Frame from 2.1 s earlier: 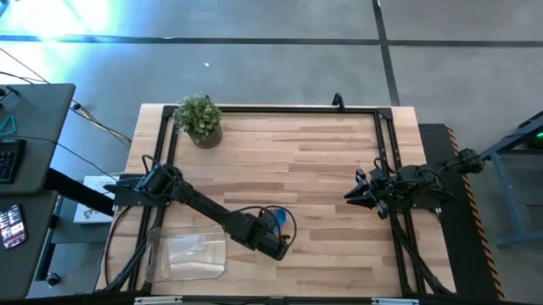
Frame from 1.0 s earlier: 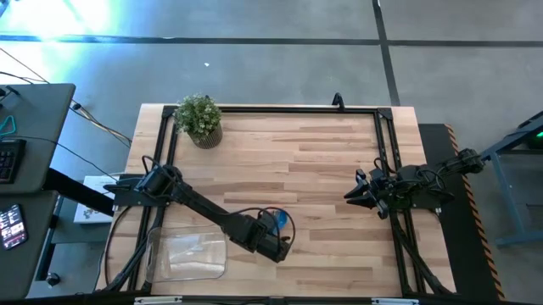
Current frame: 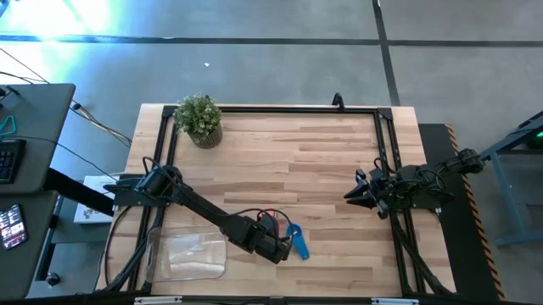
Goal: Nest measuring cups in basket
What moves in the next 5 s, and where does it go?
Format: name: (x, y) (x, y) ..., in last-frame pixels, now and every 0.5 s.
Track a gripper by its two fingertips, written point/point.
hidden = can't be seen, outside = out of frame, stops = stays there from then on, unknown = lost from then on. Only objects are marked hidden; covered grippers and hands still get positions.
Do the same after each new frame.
red measuring cup stack: (271, 224) (272, 224) (273, 224) (280, 220) (294, 212) (309, 204) (319, 196) (324, 197) (322, 200) stops
robot's left gripper: (271, 242)/(277, 245) (274, 242)/(281, 245) (273, 241)/(278, 243) (275, 242)/(278, 243) (285, 239)/(288, 241) (310, 221)/(312, 223) (319, 207)/(322, 208) (323, 212)/(324, 213) (320, 218)/(322, 219) (318, 217)/(321, 218) (314, 217)/(320, 219)

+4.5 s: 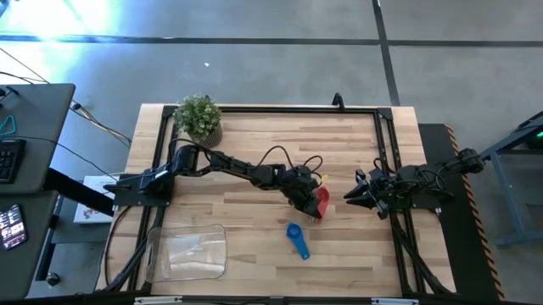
robot's left gripper: (318, 217)/(321, 218) (314, 217)/(320, 219) (312, 211)/(319, 214) (301, 211)/(309, 215) (284, 221)/(294, 226) (282, 231)/(291, 238) (272, 228)/(282, 234) (234, 224)/(245, 230) (203, 208)/(214, 215) (201, 195)/(211, 203) (201, 194)/(210, 203)
robot's right gripper: (346, 202)/(344, 198) (346, 202)/(344, 198) (346, 202)/(344, 198) (346, 202)/(344, 198) (346, 202)/(344, 198) (346, 202)/(344, 198) (346, 199)/(343, 195) (357, 171)/(354, 169) (355, 164)/(353, 160) (310, 199)/(310, 195) (296, 227)/(296, 223)

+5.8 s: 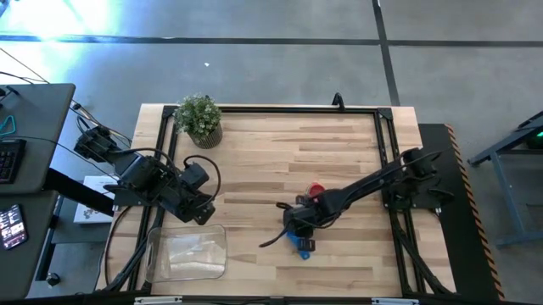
blue measuring cup: (298, 240) (298, 240) (298, 240) (300, 238) (300, 233) (312, 206) (320, 196) (320, 199) (319, 203) stops
robot's left gripper: (202, 194)/(211, 203) (203, 193)/(211, 202) (203, 192)/(212, 201) (203, 192)/(212, 201) (203, 192)/(212, 201) (203, 192)/(212, 201) (204, 192)/(212, 201) (206, 187)/(215, 196) (208, 183)/(218, 191) stops
robot's right gripper: (295, 233)/(295, 228) (296, 228)/(296, 223) (296, 228)/(296, 224) (296, 226)/(296, 225) (295, 220)/(295, 219) (311, 189)/(311, 189) (323, 184)/(323, 184) (323, 183)/(323, 183) (321, 191)/(321, 191) (319, 191)/(321, 188) (318, 196)/(323, 191)

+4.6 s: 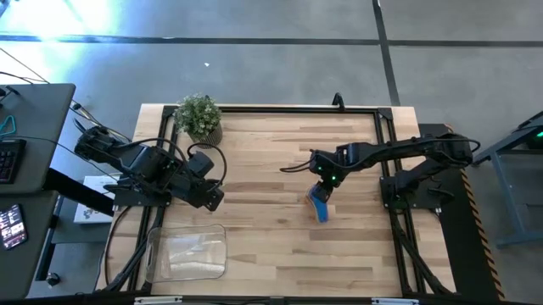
robot's left gripper: (209, 183)/(218, 191) (209, 183)/(218, 191) (209, 183)/(218, 191) (206, 183)/(216, 190) (204, 169)/(213, 178) (207, 151)/(217, 159) (209, 134)/(220, 138) (209, 119)/(221, 122) stops
robot's right gripper: (318, 192)/(321, 188) (318, 197)/(323, 191) (319, 194)/(324, 189) (319, 211)/(324, 207) (296, 219)/(300, 217) (286, 204)/(287, 202) (288, 192)/(286, 188) (310, 171)/(312, 165) (315, 184)/(322, 180) (311, 198)/(320, 196) (310, 210)/(320, 210)

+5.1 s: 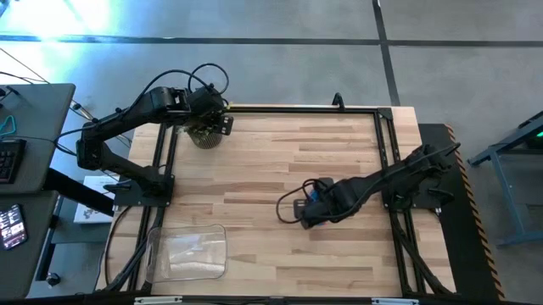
blue measuring cup: (318, 204) (318, 204) (318, 204) (318, 204) (317, 204) (316, 204) (315, 205) (314, 205) (311, 206) stops
robot's right gripper: (310, 210)/(320, 210) (314, 210)/(333, 208) (309, 212)/(327, 211) (309, 214)/(326, 213) (314, 215)/(321, 215) (314, 217)/(321, 217) (312, 219)/(319, 218) (311, 220)/(318, 219) (309, 222)/(316, 220) (309, 223)/(316, 221) (305, 227)/(312, 225)

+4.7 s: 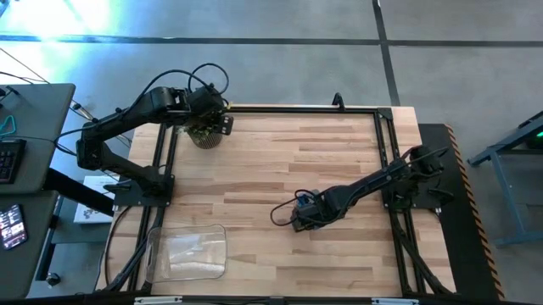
blue measuring cup: (307, 208) (308, 207) (309, 207) (307, 206) (304, 204) (301, 202) (298, 202) (296, 201) stops
red measuring cup stack: (307, 207) (308, 206) (308, 206) (306, 205) (304, 203) (301, 202) (298, 201) (296, 200) stops
robot's left gripper: (210, 120)/(222, 123) (210, 120)/(222, 123) (211, 120)/(222, 123) (211, 120)/(222, 123) (211, 120)/(222, 123) (211, 120)/(222, 123) (211, 120)/(222, 123) (211, 120)/(222, 123) (211, 120)/(222, 123) (222, 115)/(233, 113) (223, 131)/(232, 137)
robot's right gripper: (308, 225)/(314, 223) (306, 226)/(312, 225) (307, 220)/(316, 218) (309, 216)/(316, 214) (307, 216)/(314, 214) (302, 218)/(308, 216) (300, 217)/(307, 215) (297, 215)/(303, 213) (293, 215)/(299, 212) stops

